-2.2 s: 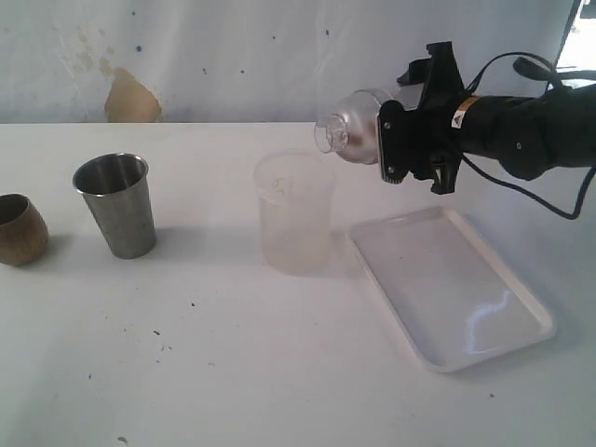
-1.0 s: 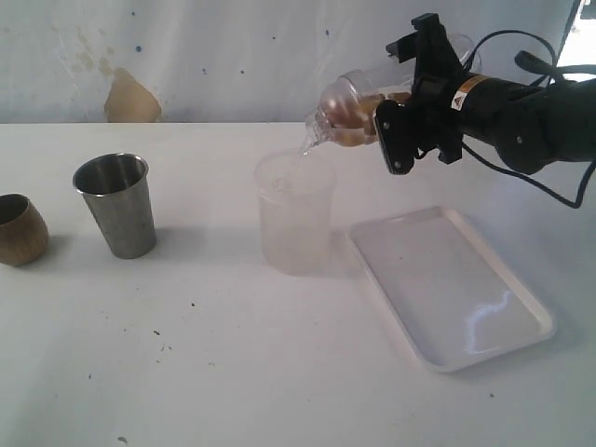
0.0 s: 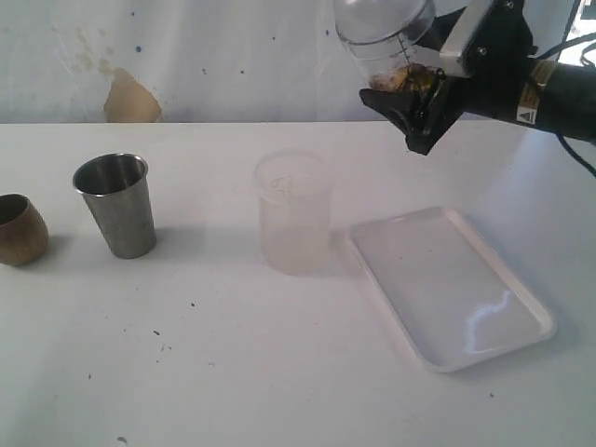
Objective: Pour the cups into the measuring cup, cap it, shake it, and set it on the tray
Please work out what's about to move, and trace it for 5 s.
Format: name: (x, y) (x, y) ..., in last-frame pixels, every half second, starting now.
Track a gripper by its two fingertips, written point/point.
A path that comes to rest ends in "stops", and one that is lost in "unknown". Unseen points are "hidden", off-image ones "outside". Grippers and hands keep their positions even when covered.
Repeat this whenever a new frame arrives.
clear plastic shaker: (389, 33) (391, 98) (394, 123) (394, 135) (386, 132) (388, 129) (387, 123) (385, 117) (383, 110) stops
translucent measuring cup: (295, 212) (295, 212) (295, 212) (295, 212) (295, 212) (295, 212) (295, 212) (290, 213) (284, 214) stops
robot's right gripper: (362, 92)/(402, 33) (396, 146)/(416, 79) (421, 160)/(429, 91) (418, 171)/(412, 105) (412, 162)/(404, 97) (416, 155)/(402, 92) (417, 149)/(401, 86) (406, 145)/(388, 82) (403, 131)/(385, 66) stops

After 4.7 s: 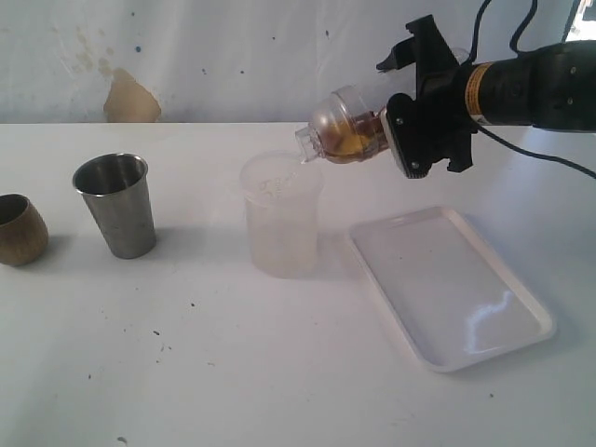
clear plastic shaker: (383, 107) (383, 107) (383, 107) (384, 107) (385, 107) (385, 106) (377, 95) (374, 85) (373, 83) (371, 83) (368, 83)
robot's right gripper: (403, 131)/(383, 67) (404, 131)/(383, 67) (404, 131)/(383, 67) (406, 130)/(384, 67) (407, 130)/(384, 67) (407, 129)/(384, 67) (403, 119)/(380, 55) (392, 107)/(365, 44) (397, 106)/(370, 44) (397, 106)/(370, 44) (389, 106)/(362, 43)

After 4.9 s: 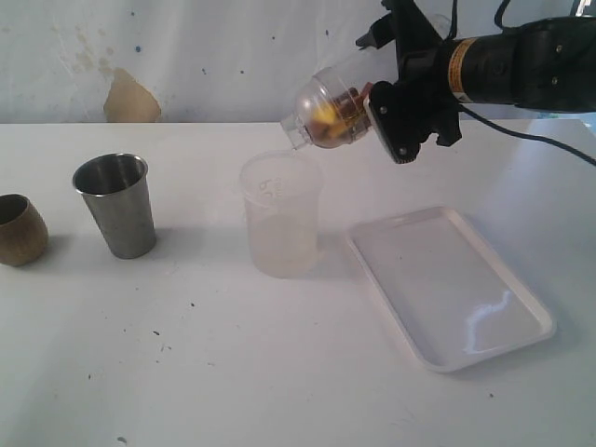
clear plastic shaker: (368, 83) (368, 84) (368, 85) (367, 86) (365, 86) (371, 87) (412, 92) (454, 97) (477, 122) (437, 206) (430, 200)
robot's right gripper: (389, 106)/(362, 43) (390, 105)/(360, 44) (391, 104)/(360, 45) (391, 103)/(358, 46) (385, 103)/(352, 45) (383, 104)/(352, 44) (359, 114)/(361, 41) (365, 13)/outside (427, 156)/(474, 133) (400, 238)/(440, 210) (398, 233)/(436, 198)

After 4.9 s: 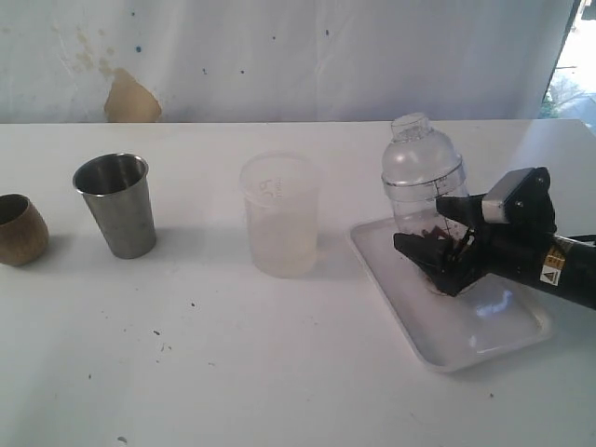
clear plastic shaker: (428, 204) (435, 184) (436, 180) (434, 181) (432, 182) (430, 182) (432, 188) (436, 197) stops
robot's left gripper: outside outside outside outside outside (318, 96)/(318, 96) (390, 111)/(390, 111) (420, 119)/(421, 119) (425, 128)/(426, 128) (427, 130)/(427, 130) (420, 108)/(420, 108)
robot's right gripper: (397, 238)/(436, 204) (401, 215)/(442, 181) (402, 213)/(443, 179) (402, 213)/(443, 179) (396, 214)/(437, 180) (395, 214)/(436, 180) (373, 232)/(410, 189) (388, 224)/(431, 196) (393, 227)/(438, 204) (390, 221)/(445, 195) (394, 193)/(452, 168)

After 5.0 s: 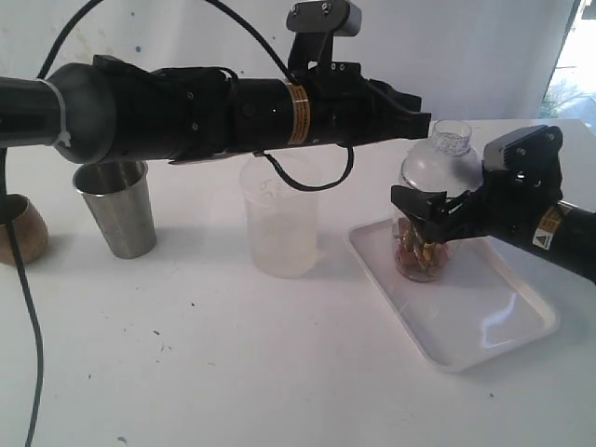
robot's left gripper: (420, 108)/(420, 108) (418, 101)/(418, 101) (388, 41)/(388, 41) outside outside outside outside outside outside outside outside
robot's right gripper: (394, 193)/(452, 168) (404, 145)/(468, 117) (421, 88)/(475, 71) (461, 57)/(488, 42) outside outside outside stops

